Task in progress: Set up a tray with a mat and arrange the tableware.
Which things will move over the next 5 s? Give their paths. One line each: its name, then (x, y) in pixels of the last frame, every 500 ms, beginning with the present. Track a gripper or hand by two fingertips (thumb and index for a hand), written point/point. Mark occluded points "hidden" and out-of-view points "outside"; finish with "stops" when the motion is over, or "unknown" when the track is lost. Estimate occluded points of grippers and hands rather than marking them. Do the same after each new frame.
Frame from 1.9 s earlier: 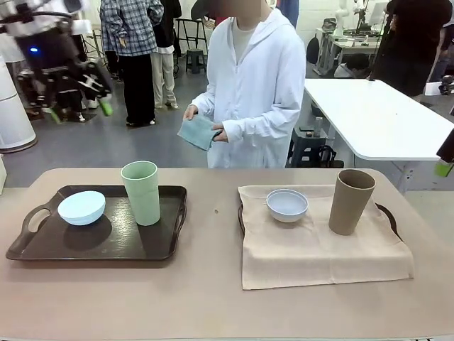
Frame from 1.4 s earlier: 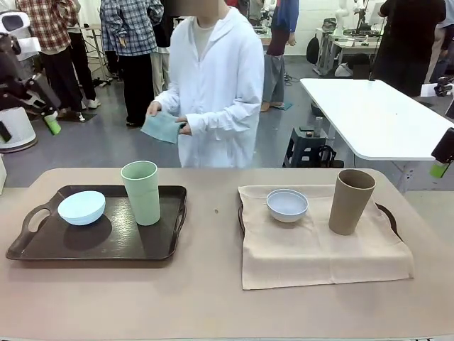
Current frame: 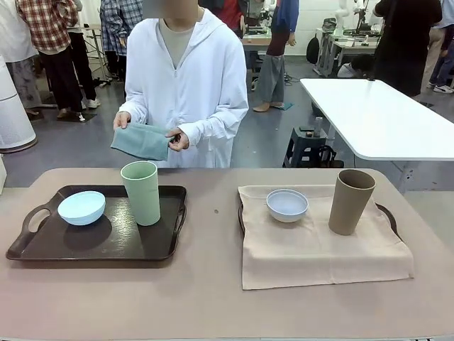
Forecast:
teal cloth mat: (141, 141) (137, 144) (132, 147) (134, 148) (140, 147) (143, 140) (146, 130) (154, 127) (160, 132) (156, 132) (154, 131)
hand on the left: (124, 127)/(116, 130) (117, 131)/(109, 134) (110, 134)/(101, 138) (111, 135)/(102, 139) (117, 134)/(108, 139) (121, 125)/(112, 129) (122, 119)/(114, 124) (136, 129)/(130, 141) (144, 113)/(142, 125) (148, 101)/(144, 112) (147, 99)/(141, 112)
hand on the right: (166, 135)/(169, 145) (162, 136)/(165, 147) (159, 136)/(162, 148) (161, 137)/(165, 149) (166, 138)/(172, 149) (169, 132)/(174, 141) (166, 117)/(173, 129) (161, 102)/(169, 114) (157, 104)/(162, 113) (152, 108)/(155, 115) (147, 112)/(156, 116)
robot's left gripper: outside outside outside outside outside outside outside outside outside (17, 133)/outside (25, 143)/outside
robot's right gripper: outside outside outside outside outside outside outside outside (410, 137)/(404, 130) (309, 161)/(304, 169) (291, 170)/(286, 185)

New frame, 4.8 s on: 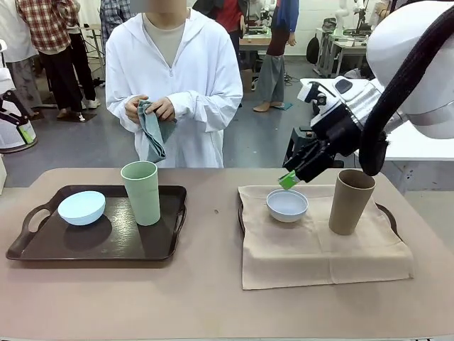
teal cloth mat: (153, 130) (155, 131) (156, 133) (155, 138) (158, 138) (159, 135) (158, 132) (156, 128) (152, 128) (146, 129) (144, 125)
hand on the left: (148, 98)/(141, 112) (146, 100)/(140, 113) (144, 101)/(139, 113) (148, 104)/(143, 112) (148, 104)/(146, 113) (138, 102)/(137, 112) (127, 99)/(125, 109) (116, 96)/(114, 107) (112, 91)/(109, 102) (110, 86)/(106, 96) (113, 74)/(113, 81)
hand on the right: (146, 112)/(155, 116) (148, 113)/(157, 115) (149, 114)/(158, 115) (155, 108)/(155, 115) (161, 107)/(159, 116) (173, 105)/(171, 115) (186, 103)/(185, 112) (199, 101)/(198, 110) outside outside (193, 143)/(192, 150)
robot's left gripper: (27, 144)/outside (22, 142)/outside (50, 157)/(8, 158) (62, 173)/(24, 172) (70, 175)/(33, 175) (71, 173)/(35, 172) (67, 174)/(36, 171) (64, 182)/(34, 181) (66, 184)/(35, 184) (70, 189)/(40, 189) (70, 194)/(40, 194)
robot's right gripper: (288, 170)/(283, 185) (288, 170)/(283, 185) (253, 177)/(254, 201) (204, 182)/(206, 205) (192, 179)/(190, 200) (189, 179)/(188, 201) (180, 181)/(175, 201) (173, 184)/(166, 203) (166, 192)/(161, 210) (161, 190)/(156, 208) (155, 197)/(150, 214)

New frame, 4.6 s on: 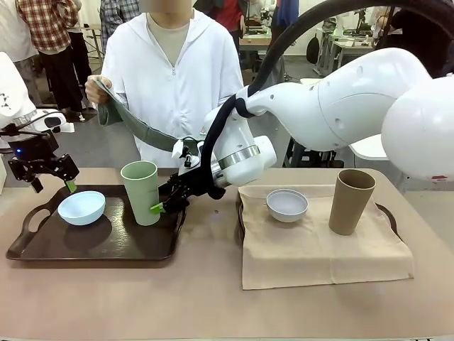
light blue bowl: (82, 207) (82, 207) (82, 207) (82, 207) (81, 207) (80, 207) (79, 196) (72, 166) (65, 147) stops
green cup: (142, 193) (142, 193) (142, 193) (141, 193) (140, 193) (141, 192) (136, 175) (124, 140) (117, 126) stops
teal cloth mat: (145, 129) (144, 124) (140, 133) (151, 134) (155, 139) (159, 141) (163, 143) (163, 145) (163, 146) (161, 139) (150, 130)
hand on the left: (110, 85)/(106, 94) (113, 71)/(114, 78) (144, 82)/(139, 87) (152, 90)/(146, 94) (152, 98)/(147, 102) (153, 101)/(150, 106) (158, 98)/(155, 104) (156, 98)/(153, 105) (152, 98)/(150, 105) outside (69, 77)/(83, 92)
hand on the right: outside (193, 143)/(192, 150) (171, 129)/(170, 140) (161, 97)/(155, 103) (159, 99)/(156, 102) (162, 100)/(159, 104) (163, 101)/(161, 105) (162, 102)/(158, 106) outside outside outside
robot's left gripper: (70, 191)/(41, 191) (70, 195)/(40, 195) (72, 205)/(43, 205) (64, 210)/(58, 210) (62, 210)/(62, 210) (62, 207)/(61, 207) (61, 207)/(60, 207) (50, 160)/(48, 160) (44, 150)/(42, 150) stops
robot's right gripper: (159, 192)/(154, 209) (154, 197)/(149, 214) (147, 198)/(141, 216) (139, 211)/(138, 213) (141, 207)/(139, 216) (142, 206)/(140, 216) (144, 193)/(140, 208) (132, 152)/(128, 170) (132, 147)/(128, 165) stops

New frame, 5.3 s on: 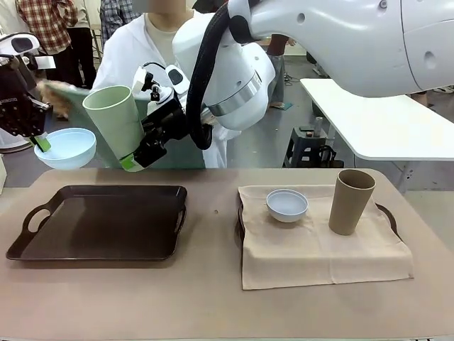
light blue bowl: (65, 148) (65, 148) (65, 148) (65, 148) (65, 148) (65, 148) (66, 150) (69, 160) (84, 194) (90, 205) (93, 207)
green cup: (117, 126) (118, 126) (118, 126) (118, 126) (117, 126) (117, 126) (118, 127) (125, 135) (144, 170) (137, 186) (137, 188)
teal cloth mat: (135, 130) (103, 179) (98, 220) (98, 235) stops
hand on the left: (52, 85)/(65, 99) (17, 175)/(33, 185) (5, 222)/(9, 231) (25, 202)/(14, 211) (61, 185)/(47, 193) outside outside outside outside outside outside
hand on the right: outside (186, 179)/(185, 191) (178, 234)/(179, 245) (186, 204)/(191, 218) (188, 185)/(194, 192) (206, 172)/(212, 178) outside outside outside outside outside
robot's left gripper: (45, 150)/(43, 150) (45, 150)/(43, 150) (45, 150)/(43, 150) (45, 150)/(43, 150) (45, 150)/(43, 150) (45, 150)/(43, 150) (45, 150)/(43, 150) (49, 161)/(48, 162) (66, 195)/(64, 196) (73, 209)/(71, 209) (74, 209)/(73, 209)
robot's right gripper: (129, 146)/(125, 164) (129, 146)/(125, 164) (129, 146)/(125, 164) (129, 146)/(125, 164) (129, 146)/(125, 164) (129, 146)/(125, 164) (129, 146)/(125, 164) (138, 151)/(133, 168) (147, 186)/(144, 202) (137, 200)/(135, 216) (139, 200)/(136, 216)

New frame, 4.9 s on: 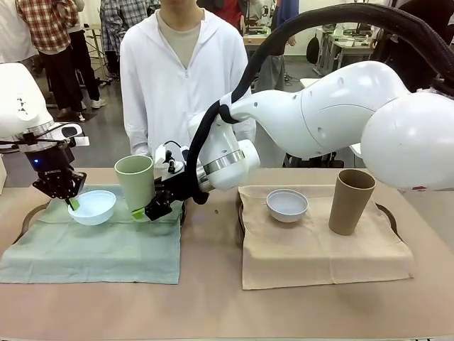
robot's left gripper: (73, 209)/(72, 209) (78, 207)/(77, 207) (84, 212)/(76, 212) (90, 209)/(68, 210) (90, 207)/(67, 209) (82, 191)/(57, 189) (95, 170)/(68, 165) (116, 163)/(87, 159) stops
robot's right gripper: (139, 199)/(135, 214) (140, 206)/(137, 221) (141, 204)/(138, 221) (143, 204)/(140, 223) (154, 201)/(150, 218) (187, 188)/(176, 202) (233, 171)/(211, 180) (258, 170)/(224, 176) stops

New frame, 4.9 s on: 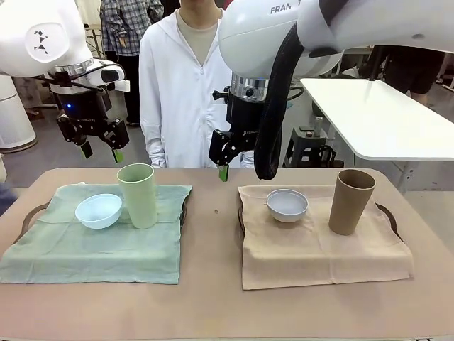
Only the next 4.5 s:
robot's left gripper: (118, 161)/(89, 157) (118, 161)/(89, 157) (102, 160)/(75, 160) (69, 139)/(49, 151) (65, 129)/(49, 148) (64, 129)/(48, 148) (3, 103)/(4, 136) outside stops
robot's right gripper: (260, 172)/(224, 178) (261, 172)/(226, 178) (331, 145)/(295, 140) (411, 142)/(384, 117) (422, 155)/(403, 124) (427, 153)/(407, 121) outside outside outside outside

